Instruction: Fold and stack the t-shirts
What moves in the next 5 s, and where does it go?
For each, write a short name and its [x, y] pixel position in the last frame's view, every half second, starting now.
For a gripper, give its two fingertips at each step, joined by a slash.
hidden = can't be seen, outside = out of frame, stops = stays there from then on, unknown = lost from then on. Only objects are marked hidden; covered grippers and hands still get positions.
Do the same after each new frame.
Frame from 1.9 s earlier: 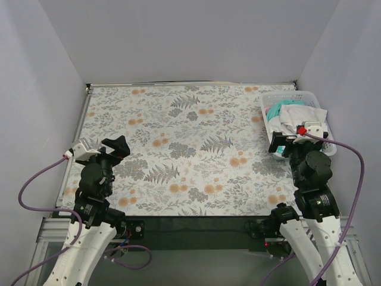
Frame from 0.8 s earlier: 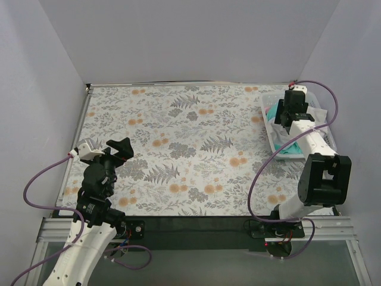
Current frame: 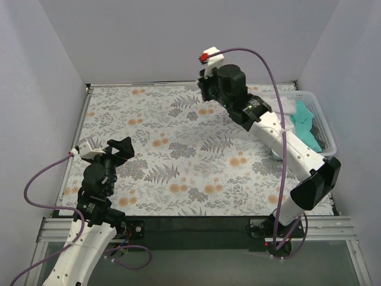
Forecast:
white t-shirt: [257, 113] [204, 127] [179, 136] [190, 138] [189, 138] [182, 140] [175, 141] [169, 154] [167, 157] [171, 153] [176, 148]
robot's left gripper: [111, 145]/[129, 136] [112, 145]/[130, 136] [125, 147]/[143, 141] [145, 141]/[163, 140] [150, 138]/[166, 138] [147, 145]/[163, 140] [137, 154]/[152, 144] [130, 163]/[145, 151] [143, 166]/[157, 156] [147, 162]/[157, 156] [146, 153]/[148, 152]
robot's right gripper: [199, 83]/[200, 83] [171, 83]/[172, 83] [235, 123]/[246, 122] [218, 123]/[227, 118] [217, 122]/[223, 118] [221, 125]/[221, 125] [181, 134]/[181, 134] [175, 156]/[180, 149] [185, 147]/[191, 143] [183, 149]/[188, 146] [199, 150]/[200, 150]

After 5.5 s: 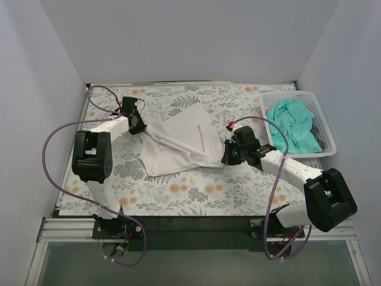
white t-shirt: [180, 144] [179, 138] [179, 135] [179, 135] [188, 135] [187, 147] [183, 150] [183, 150] [183, 150] [183, 150] [179, 148]
robot's left gripper: [141, 130]/[142, 129] [128, 131]/[144, 124] [126, 147]/[142, 140] [128, 151]/[142, 144] [133, 148]/[135, 147] [122, 157]/[123, 156] [112, 153]/[124, 144] [131, 127]/[143, 121] [146, 113]/[157, 112] [152, 117]/[154, 117] [131, 109]/[133, 109]
robot's right gripper: [223, 161]/[223, 161] [211, 149]/[219, 147] [213, 130]/[220, 128] [216, 130]/[218, 130] [235, 131]/[235, 131] [249, 159]/[253, 159] [230, 139]/[238, 139] [219, 126]/[224, 125] [217, 127]/[221, 127] [218, 129]/[222, 128] [226, 129]/[229, 129]

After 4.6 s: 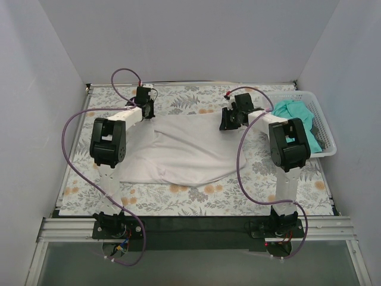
white t-shirt: [183, 150] [177, 148] [176, 147] [177, 148] [177, 157] [179, 170] [179, 170] [179, 170] [178, 169] [176, 166] [175, 166]
robot's left gripper: [148, 115]/[149, 115] [125, 109]/[127, 109] [120, 126]/[135, 115] [132, 143]/[145, 135] [132, 167]/[145, 158] [131, 128]/[145, 122] [157, 123]/[163, 123] [156, 122]/[160, 122] [145, 116]/[149, 115] [139, 112]/[143, 110] [136, 122]/[145, 117]
robot's right gripper: [220, 129]/[224, 129] [227, 129]/[230, 129] [228, 129]/[233, 129] [226, 127]/[231, 128] [227, 150]/[233, 151] [229, 156]/[235, 156] [227, 154]/[233, 154] [226, 157]/[232, 156] [226, 156]/[232, 156] [224, 137]/[231, 137] [224, 132]/[230, 132]

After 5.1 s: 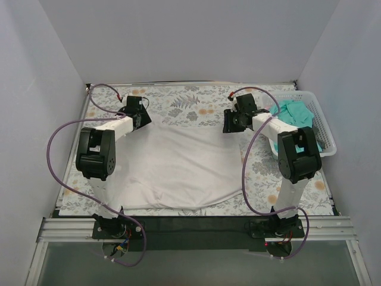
white t-shirt: [175, 166] [175, 166] [175, 167] [176, 163] [179, 139] [179, 139] [179, 139] [179, 139] [181, 140] stops
robot's left gripper: [137, 126]/[147, 121] [141, 142]/[150, 137] [138, 133]/[149, 129] [140, 128]/[150, 124] [142, 109]/[156, 103] [132, 129]/[148, 120] [133, 162]/[149, 153] [133, 162]/[149, 153] [132, 162]/[147, 153] [130, 162]/[146, 152] [132, 155]/[147, 147]
robot's right gripper: [223, 131]/[230, 131] [223, 133]/[229, 133] [223, 132]/[229, 132] [223, 127]/[229, 127] [225, 108]/[235, 108] [230, 138]/[239, 138] [236, 167]/[242, 168] [235, 163]/[238, 163] [242, 171]/[243, 171] [244, 183]/[252, 184] [227, 165]/[236, 164]

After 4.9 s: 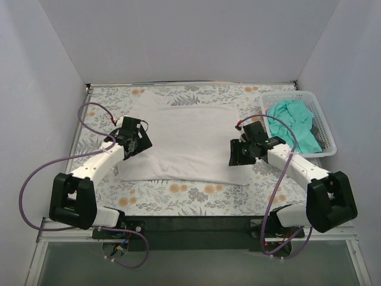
white t-shirt: [183, 142] [183, 142] [183, 142] [183, 142] [182, 144] [181, 146] [180, 148] stops
robot's left gripper: [131, 154]/[147, 146] [135, 154]/[145, 150] [138, 154]/[140, 153] [132, 167]/[134, 166] [130, 190]/[133, 188] [125, 195]/[139, 183] [129, 167]/[141, 159] [127, 158]/[138, 151] [128, 160]/[139, 153] [127, 160]/[139, 153] [127, 156]/[139, 148]
robot's right gripper: [230, 164]/[238, 164] [222, 169]/[230, 168] [223, 171]/[231, 170] [221, 169]/[228, 167] [211, 172]/[218, 169] [196, 176]/[202, 171] [172, 178]/[175, 173] [155, 192]/[157, 186] [158, 202]/[159, 196] [162, 203]/[163, 196] [206, 161]/[214, 155]

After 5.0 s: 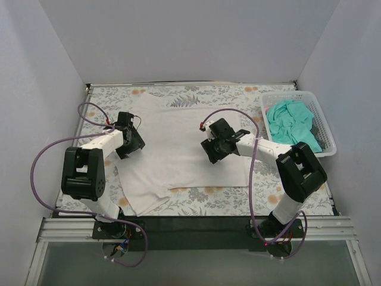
white t-shirt: [179, 149] [179, 138] [182, 133] [182, 133] [182, 133] [182, 133] [182, 135] [182, 133] [182, 129] stops
robot's left gripper: [128, 156]/[140, 148] [131, 143]/[142, 135] [125, 148]/[136, 139] [124, 172]/[132, 165] [127, 168]/[131, 165] [128, 167]/[130, 166] [126, 171]/[128, 170] [123, 165]/[125, 164] [125, 153]/[126, 152] [126, 148]/[128, 147] [128, 146]/[129, 144]
robot's right gripper: [210, 160]/[218, 155] [222, 143]/[231, 140] [229, 139]/[239, 137] [244, 162]/[253, 162] [249, 165]/[257, 166] [246, 165]/[253, 166] [250, 166]/[250, 166] [252, 157]/[253, 158] [250, 145]/[251, 146] [248, 136]/[249, 136] [248, 139]/[249, 139]

